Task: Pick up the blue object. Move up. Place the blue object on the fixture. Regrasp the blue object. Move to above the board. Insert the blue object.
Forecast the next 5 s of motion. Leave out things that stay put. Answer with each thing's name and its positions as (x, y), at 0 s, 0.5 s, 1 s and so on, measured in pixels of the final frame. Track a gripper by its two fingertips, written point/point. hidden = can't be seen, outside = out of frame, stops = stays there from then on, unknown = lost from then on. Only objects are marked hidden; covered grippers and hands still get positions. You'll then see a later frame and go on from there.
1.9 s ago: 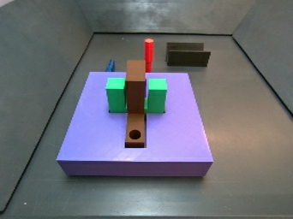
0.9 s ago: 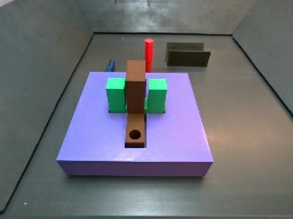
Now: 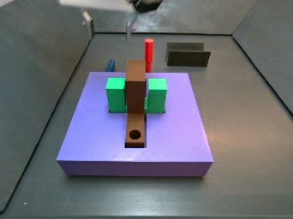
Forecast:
blue peg: (109, 69) (109, 69) (109, 69) (109, 69) (109, 69) (109, 69) (108, 69) (108, 69) (107, 69) (106, 69) (103, 59)
gripper: (127, 40)/(93, 37) (116, 59)/(84, 55) (116, 69)/(85, 66) (118, 75)/(88, 72) (118, 78)/(87, 75) (119, 79)/(89, 76) (120, 81)/(90, 78) (112, 80)/(99, 79) (111, 79)/(98, 78) (110, 79)/(97, 77) (108, 70)/(95, 69)

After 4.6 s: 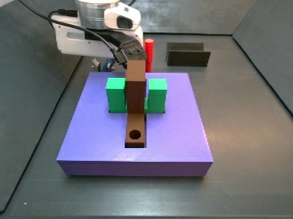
blue peg: (106, 69) (102, 57) (108, 49) (118, 38) (135, 29) (152, 22) (166, 20) (174, 26) (180, 36) (186, 43) (188, 45)
gripper: (110, 78)/(97, 77) (107, 65)/(93, 64) (108, 60)/(94, 59) (124, 40)/(110, 40) (142, 29)/(128, 29) (160, 21)/(146, 22) (172, 17)/(157, 18) (183, 20)/(168, 20) (187, 35)/(174, 35) (194, 41)/(181, 41) (197, 44)/(183, 44)

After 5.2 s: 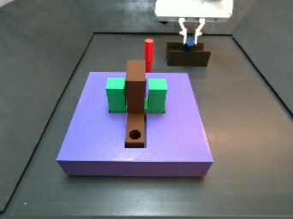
gripper: (197, 44)/(183, 44) (210, 38)/(179, 37) (221, 37)/(190, 36) (222, 37)/(193, 35) (213, 35)/(185, 35) (212, 34)/(181, 37) (211, 36)/(180, 39) (211, 43)/(182, 47) (209, 44)/(180, 48) (201, 45)/(188, 47) (200, 44)/(187, 45)

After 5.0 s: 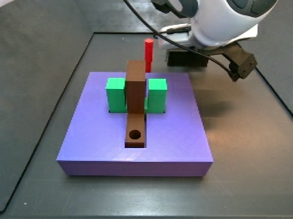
blue peg: hidden hidden (195, 37) hidden hidden hidden hidden hidden (138, 1) (138, 4) (134, 8)
gripper: (200, 44)/(187, 45) (199, 44)/(186, 45) (207, 20)/(193, 22) outside outside outside outside outside outside outside outside

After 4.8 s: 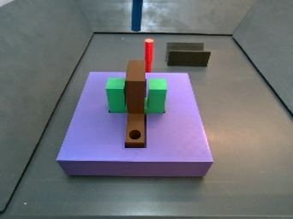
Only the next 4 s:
blue peg: (137, 6) (129, 11) (124, 23) (120, 36) (126, 72) (135, 94) (136, 103) (137, 112) (138, 119)
gripper: outside outside (142, 5)/(105, 3) (137, 18)/(99, 17) (142, 61)/(109, 59) (149, 85)/(118, 83) (154, 100)/(125, 98) (148, 105)/(120, 102) (152, 119)/(126, 116)

